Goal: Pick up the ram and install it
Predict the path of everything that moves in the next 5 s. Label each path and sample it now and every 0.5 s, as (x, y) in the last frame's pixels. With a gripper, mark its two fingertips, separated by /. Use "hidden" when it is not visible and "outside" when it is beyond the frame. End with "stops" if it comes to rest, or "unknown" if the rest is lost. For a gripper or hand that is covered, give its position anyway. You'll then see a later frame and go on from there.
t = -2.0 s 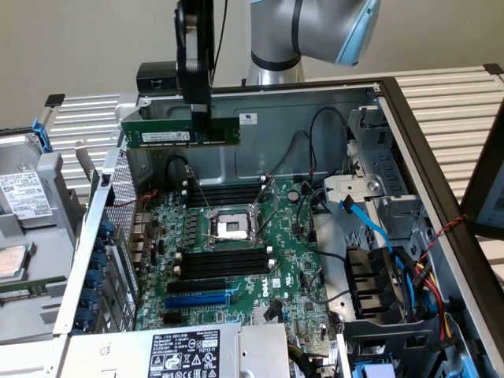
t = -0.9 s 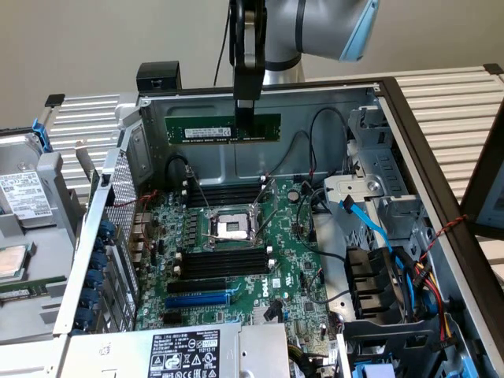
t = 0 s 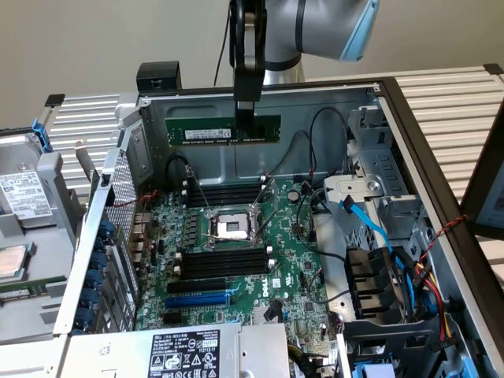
green RAM stick: (224, 131) (223, 138) (223, 146) (223, 154) (223, 158) (222, 162) (222, 168) (221, 174) (220, 179) (218, 185) (219, 190)
black robot gripper: (244, 132)/(244, 128) (244, 139)/(244, 135) (243, 147)/(243, 143) (243, 155)/(243, 151) (242, 159)/(242, 155) (241, 163)/(241, 159) (240, 169)/(240, 165) (239, 174)/(239, 170) (237, 180)/(237, 176) (235, 185)/(235, 181) (236, 190)/(236, 186)

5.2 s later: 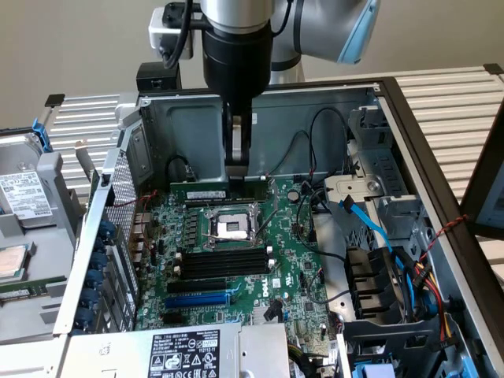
green RAM stick: (219, 192) (220, 197) (221, 203) (222, 209) (224, 214) (225, 220) (226, 228) (227, 240) (225, 247) (224, 251) (224, 251)
black robot gripper: (236, 191)/(236, 187) (237, 196)/(237, 193) (238, 202)/(238, 198) (239, 208)/(239, 204) (239, 214)/(239, 210) (240, 220)/(240, 216) (241, 228)/(241, 224) (242, 240)/(242, 236) (242, 246)/(242, 242) (241, 250)/(241, 246) (241, 250)/(241, 246)

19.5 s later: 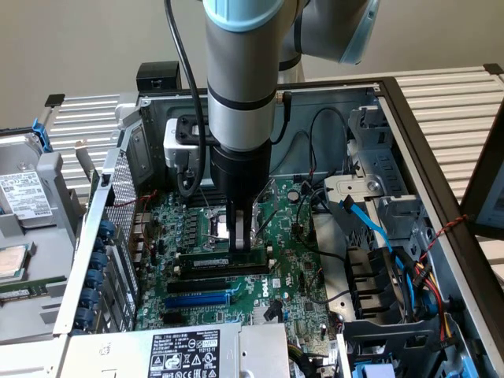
black robot gripper: (239, 258)/(239, 254) (239, 261)/(239, 252) (238, 260)/(238, 250) (238, 257)/(238, 246) (237, 252)/(237, 241) (237, 250)/(237, 240) (237, 249)/(237, 240) (237, 248)/(237, 242) (238, 248)/(238, 244) (240, 249)/(240, 245) (243, 250)/(243, 246)

